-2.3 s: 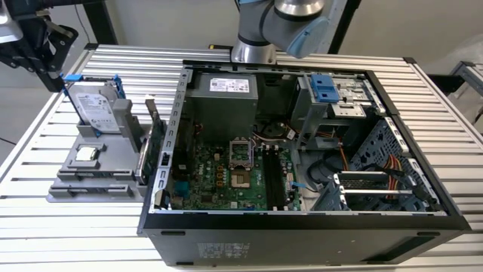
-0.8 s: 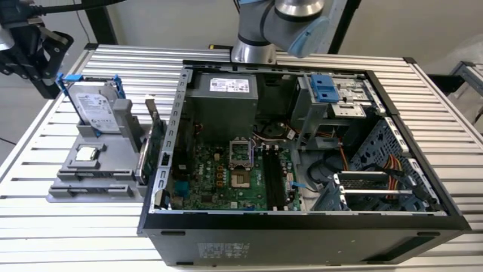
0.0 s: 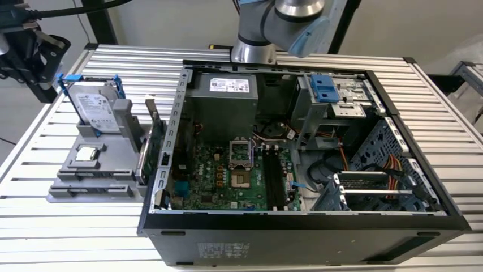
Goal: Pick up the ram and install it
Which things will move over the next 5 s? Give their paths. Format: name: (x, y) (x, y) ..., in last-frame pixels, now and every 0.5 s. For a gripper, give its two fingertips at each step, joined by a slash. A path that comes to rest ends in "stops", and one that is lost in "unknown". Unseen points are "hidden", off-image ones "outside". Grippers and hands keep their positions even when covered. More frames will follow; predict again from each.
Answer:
gripper: (49, 98)/(49, 98) (47, 100)/(47, 100) (45, 103)/(45, 103) (43, 106)/(43, 106) (41, 110)/(41, 110) (39, 113)/(39, 113) stops

